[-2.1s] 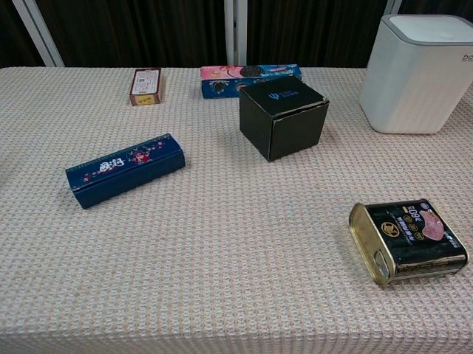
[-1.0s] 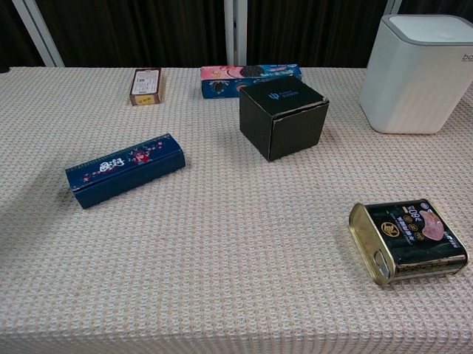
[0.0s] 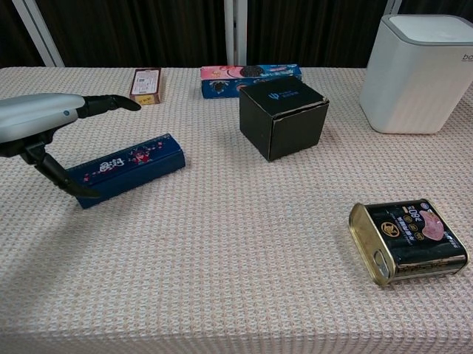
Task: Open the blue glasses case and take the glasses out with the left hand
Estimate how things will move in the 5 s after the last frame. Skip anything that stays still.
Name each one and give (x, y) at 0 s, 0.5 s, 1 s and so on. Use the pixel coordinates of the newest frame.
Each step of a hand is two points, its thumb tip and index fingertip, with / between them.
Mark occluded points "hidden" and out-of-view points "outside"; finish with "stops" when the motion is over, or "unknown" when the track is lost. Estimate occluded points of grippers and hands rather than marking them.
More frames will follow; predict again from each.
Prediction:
blue glasses case: (126, 170) (126, 170) (122, 164) (120, 162) (120, 162) (120, 162) (121, 162) (122, 162) (121, 161) (122, 159) (121, 156)
left robot hand: (101, 195)/(140, 108) (106, 197)/(140, 117) (88, 182)/(117, 109) (81, 171)/(107, 102) (82, 164)/(110, 100) (87, 168)/(113, 107) (88, 167)/(114, 112) (89, 164)/(115, 114) (90, 163)/(115, 116) (93, 160)/(114, 121) (91, 156)/(109, 123)

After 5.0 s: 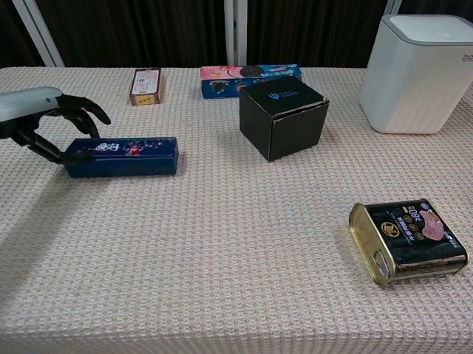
blue glasses case: (121, 156) (120, 156) (114, 154) (110, 152) (110, 152) (110, 152) (110, 149) (111, 145) (111, 146) (109, 152) (100, 169)
left robot hand: (91, 156)/(109, 123) (88, 148)/(104, 121) (82, 146)/(93, 122) (80, 138)/(85, 110) (81, 127)/(81, 84) (89, 148)/(91, 103) (86, 130)/(83, 84) (78, 95)/(71, 46) (65, 165)/(92, 109) (66, 188)/(99, 141) (59, 210)/(100, 163)

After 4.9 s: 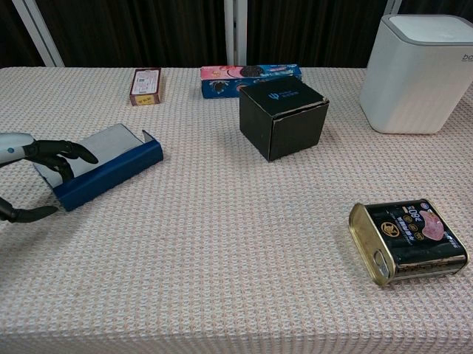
blue glasses case: (101, 166) (93, 183) (93, 183) (92, 183) (90, 183) (68, 188) (57, 198) (46, 212) (40, 222) (40, 227) (40, 227)
thin-framed glasses: hidden (112, 181) (112, 181) (111, 180) (111, 179) (95, 176) (80, 178) (59, 185) (44, 195) (41, 201) (41, 201)
left robot hand: (58, 209)/(97, 162) (65, 218)/(111, 167) (118, 152)/(156, 105) (141, 149)/(179, 109) (136, 154)/(174, 118) (113, 148)/(145, 112) (75, 148)/(114, 111) (45, 150)/(85, 117) (20, 162)/(65, 130) (21, 166)/(63, 131) (33, 169)/(68, 128)

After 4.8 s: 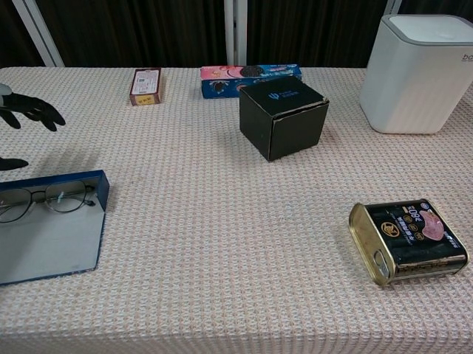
blue glasses case: (40, 227) (40, 227) (40, 227) (40, 227) (40, 227) (47, 225) (61, 218) (67, 205) (67, 190) (68, 179) (72, 168)
thin-framed glasses: (41, 201) (41, 201) (41, 201) (41, 201) (41, 201) (45, 199) (51, 195) (53, 185) (57, 179) (66, 189) (76, 190)
left robot hand: (28, 164)/(64, 124) (41, 176)/(73, 135) (51, 186)/(79, 145) (50, 186)/(78, 146) (49, 187)/(77, 148) (53, 184)/(80, 147) (59, 177)/(82, 143) (60, 166)/(81, 133) (61, 153)/(82, 119) (65, 146)/(86, 111) (68, 138)/(89, 103)

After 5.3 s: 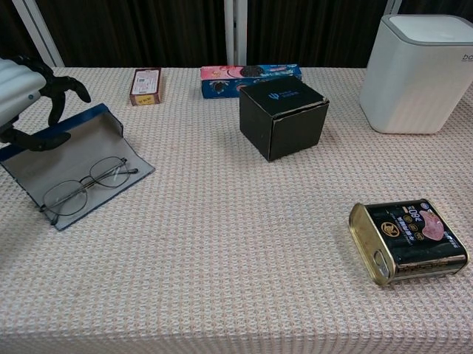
thin-framed glasses: (88, 187) (96, 181) (95, 181) (95, 181) (93, 179) (86, 174) (83, 172) (82, 172) (83, 172) (93, 169) (117, 191)
left robot hand: (70, 135)/(89, 102) (64, 132)/(89, 74) (75, 133)/(92, 87) (87, 159)/(102, 115) (104, 180)/(114, 131) (106, 183)/(114, 131) (99, 185)/(106, 133) (94, 183)/(103, 139) (94, 179)/(103, 144) (105, 174)/(116, 140) (129, 197)/(145, 160)

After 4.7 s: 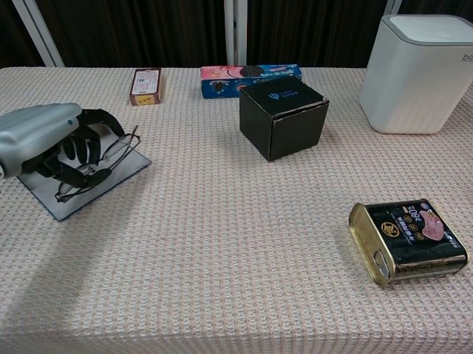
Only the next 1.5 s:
thin-framed glasses: (98, 166) (129, 208) (149, 228) (154, 230)
left robot hand: (111, 171)/(123, 136) (141, 214)/(160, 176) (152, 235)/(182, 179) (104, 162)/(133, 92)

